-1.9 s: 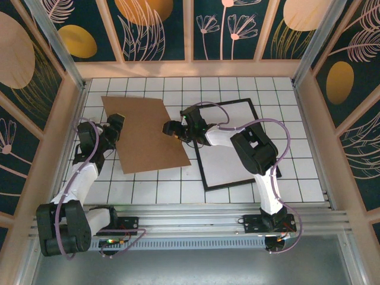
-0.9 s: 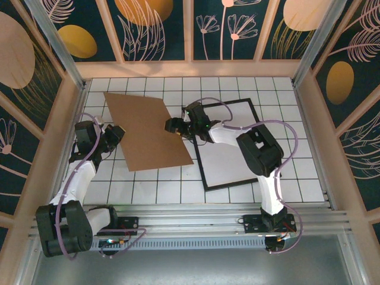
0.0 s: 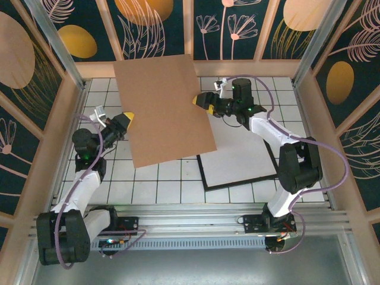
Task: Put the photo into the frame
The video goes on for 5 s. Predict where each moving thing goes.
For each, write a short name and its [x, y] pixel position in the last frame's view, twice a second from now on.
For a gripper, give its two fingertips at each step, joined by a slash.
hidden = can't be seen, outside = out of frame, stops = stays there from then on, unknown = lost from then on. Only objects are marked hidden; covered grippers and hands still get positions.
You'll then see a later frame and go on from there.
brown backing board: [164, 109] [175, 116] [215, 95] [240, 83] [246, 81] [243, 86] [232, 98] [223, 114] [215, 133] [212, 137] [211, 136]
black picture frame: [230, 142] [230, 142] [230, 142] [230, 142] [230, 142] [227, 142] [216, 142] [211, 142] stops
white photo sheet: [230, 142] [230, 142] [230, 142] [230, 142] [230, 142] [227, 142] [216, 142] [211, 142] stops
robot's left gripper: [132, 114]/[132, 114] [141, 122]/[141, 122] [145, 131]/[150, 124] [185, 136]/[199, 135] [190, 144]/[202, 145] [190, 146]/[198, 147] [171, 142]/[179, 142] [154, 132]/[166, 131] [143, 129]/[157, 127] [144, 130]/[158, 128] [146, 131]/[160, 129]
robot's right gripper: [194, 102]/[202, 107] [202, 105]/[203, 105] [238, 91]/[238, 92] [277, 81]/[277, 81] [277, 81]/[277, 81] [276, 84]/[275, 84] [262, 91]/[262, 91] [250, 109]/[251, 110] [239, 126]/[240, 127] [237, 126]/[238, 127] [236, 124]/[236, 125]

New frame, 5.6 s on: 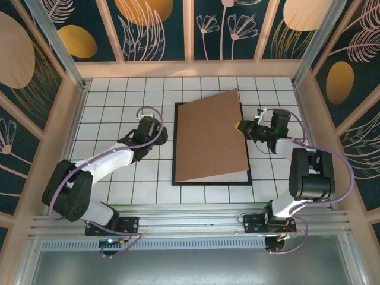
brown backing board: [210, 136] [210, 137] [210, 140] [210, 142] [210, 142] [205, 143] [200, 144] [199, 144] [198, 145] [193, 148] [192, 150]
black picture frame: [210, 142] [210, 142] [210, 142] [210, 142] [210, 142] [205, 143] [200, 144] [199, 144] [198, 145] [193, 149] [192, 150]
robot's left gripper: [148, 133]/[162, 131] [149, 133]/[163, 131] [154, 134]/[169, 131] [162, 135]/[177, 132] [169, 133]/[184, 130] [168, 138]/[183, 135] [153, 141]/[168, 137] [157, 131]/[171, 127] [161, 132]/[169, 131] [155, 139]/[159, 138] [154, 140]/[157, 139]
robot's right gripper: [235, 125]/[235, 126] [235, 127]/[235, 127] [232, 130]/[237, 135] [239, 129]/[249, 134] [238, 129]/[250, 134] [228, 131]/[239, 136] [224, 123]/[236, 126] [226, 118]/[238, 122] [224, 128]/[235, 132] [218, 130]/[228, 134] [226, 131]/[236, 133]

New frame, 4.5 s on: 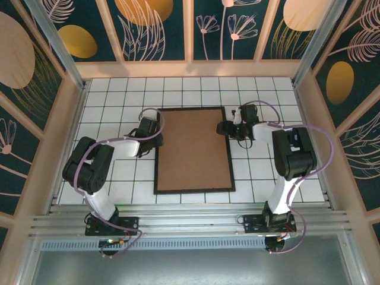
robot's right gripper: [218, 130]/[228, 133] [226, 131]/[236, 133] [224, 121]/[229, 122] [223, 120]/[227, 120] [222, 120]/[227, 121] [220, 121]/[227, 122] [220, 121]/[227, 121] [231, 123]/[239, 125] [225, 126]/[233, 128] [224, 118]/[229, 120] [223, 120]/[227, 121]

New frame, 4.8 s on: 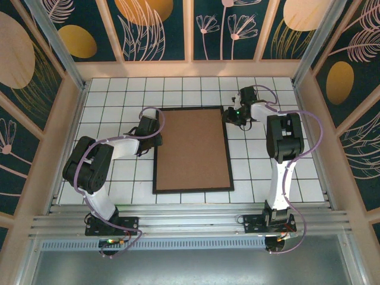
robot's right gripper: [223, 120]/[228, 121] [221, 120]/[226, 121] [220, 120]/[226, 121] [222, 119]/[228, 120] [228, 132]/[234, 133] [226, 137]/[230, 138] [224, 137]/[229, 138] [221, 137]/[229, 138] [220, 137]/[229, 137] [226, 140]/[234, 140] [230, 155]/[236, 156]

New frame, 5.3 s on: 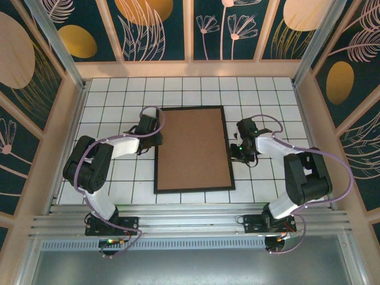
robot's left gripper: [155, 137]/[158, 137] [155, 137]/[158, 137] [155, 137]/[158, 137] [155, 137]/[158, 137] [155, 137]/[158, 137] [155, 137]/[159, 137] [150, 128]/[158, 126] [149, 120]/[155, 119] [152, 122]/[156, 121] [153, 122]/[158, 122] [153, 122]/[159, 121]
robot's right gripper: [230, 159]/[236, 160] [228, 162]/[234, 162] [225, 163]/[232, 163] [224, 160]/[232, 160] [224, 128]/[233, 130] [223, 131]/[228, 132] stops

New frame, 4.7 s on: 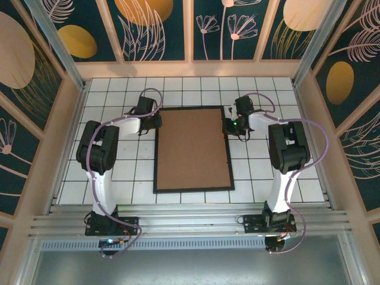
robot's left gripper: [154, 122]/[159, 122] [153, 121]/[160, 120] [153, 120]/[161, 119] [152, 119]/[162, 119] [151, 125]/[162, 126] [149, 132]/[156, 131] [150, 138]/[156, 138] [152, 140]/[158, 139] [153, 140]/[160, 139] [153, 139]/[162, 139] [148, 136]/[159, 136]

